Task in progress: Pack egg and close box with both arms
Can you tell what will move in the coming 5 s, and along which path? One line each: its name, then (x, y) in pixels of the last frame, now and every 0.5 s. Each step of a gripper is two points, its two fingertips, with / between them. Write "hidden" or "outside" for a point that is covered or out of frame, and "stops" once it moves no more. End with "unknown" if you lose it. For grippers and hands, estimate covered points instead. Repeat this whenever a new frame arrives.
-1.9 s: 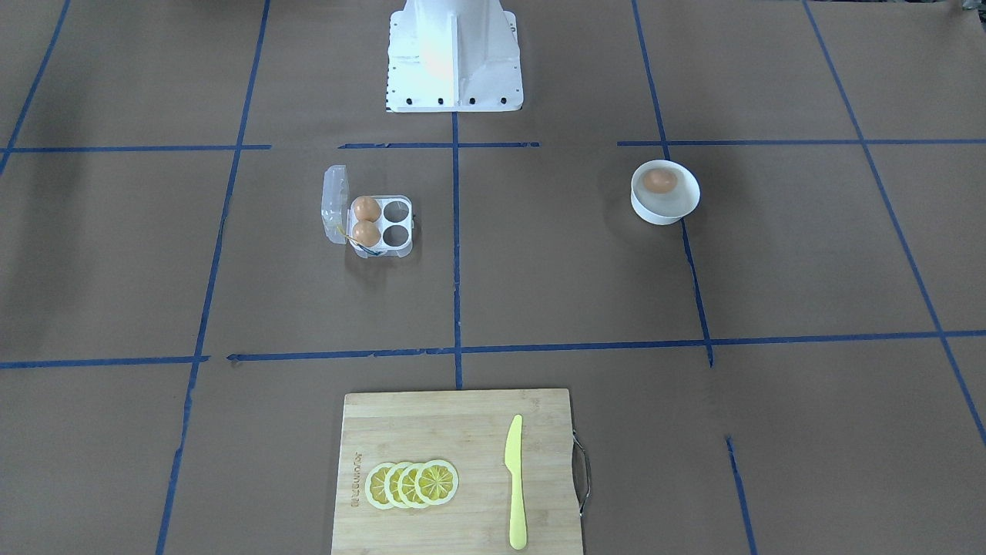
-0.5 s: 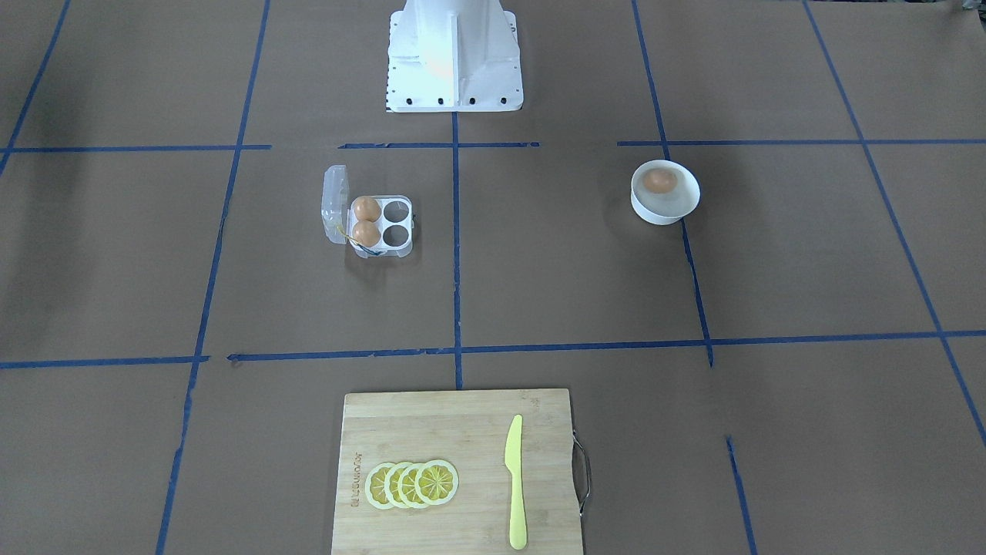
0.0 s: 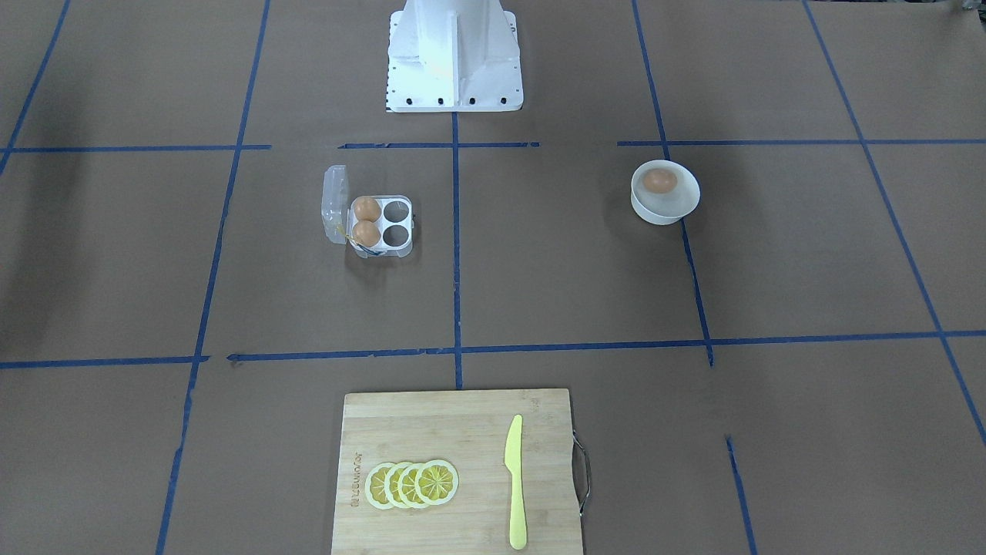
robot's left gripper: outside outside (955, 240)/(894, 202) (768, 222)/(736, 175) (707, 206)/(688, 157) (691, 205)/(676, 158) (683, 204)/(671, 164) (675, 206)/(664, 169) (671, 208)/(661, 172) stops

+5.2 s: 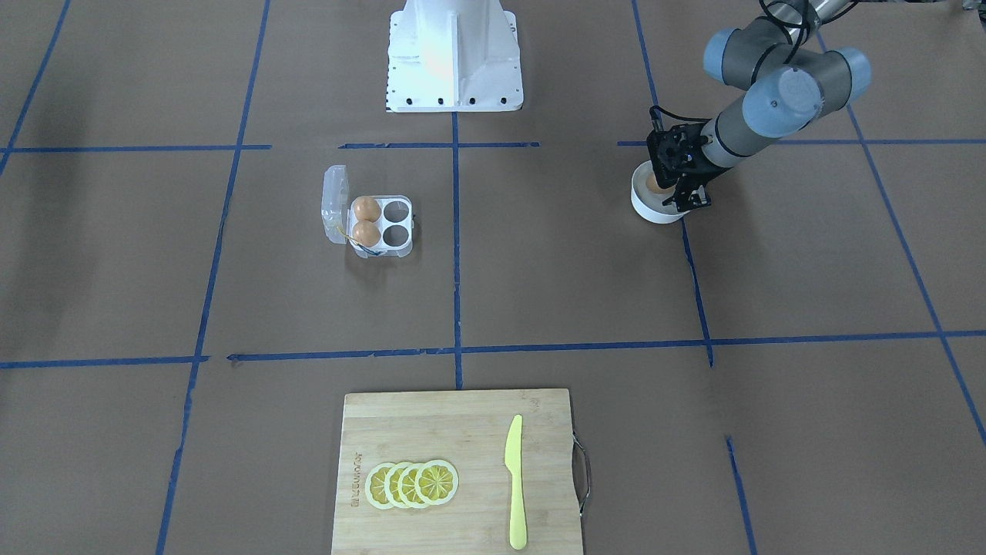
brown egg: (659, 180) hidden (666, 191) (669, 192) (673, 192) (662, 198) (618, 214) (549, 214) (469, 207) (416, 205) (394, 207)
robot's left gripper: (664, 204)/(655, 171) (660, 203)/(652, 179) (662, 207)/(654, 184) (666, 209)/(658, 186) (671, 207)/(662, 184) (671, 209)/(660, 186) (631, 230)/(615, 208) (544, 228)/(526, 206) (442, 216)/(422, 196) (404, 214)/(384, 195) (397, 219)/(376, 200)

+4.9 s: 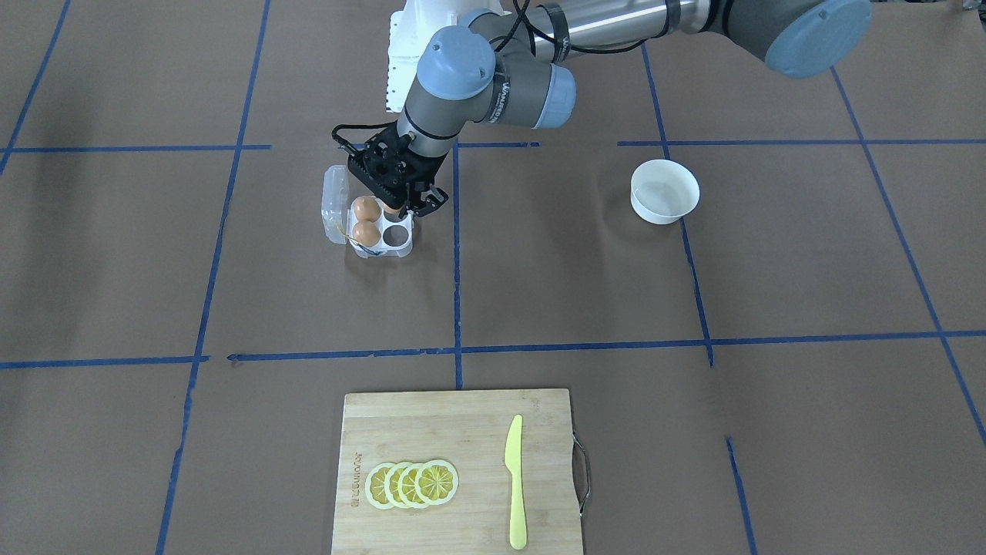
robot's left gripper: (397, 218)/(376, 200) (396, 221)/(373, 202) (405, 223)/(362, 190) (441, 236)/(395, 205) (567, 266)/(516, 235) (668, 297)/(613, 263) (737, 313)/(679, 278) (884, 308)/(816, 282) outside/(953, 253) outside outside
robot's right gripper: outside outside outside (59, 231)/(2, 240) (227, 234)/(174, 239) (362, 202)/(312, 205) (367, 180)/(311, 180) (209, 198)/(146, 200) outside outside outside

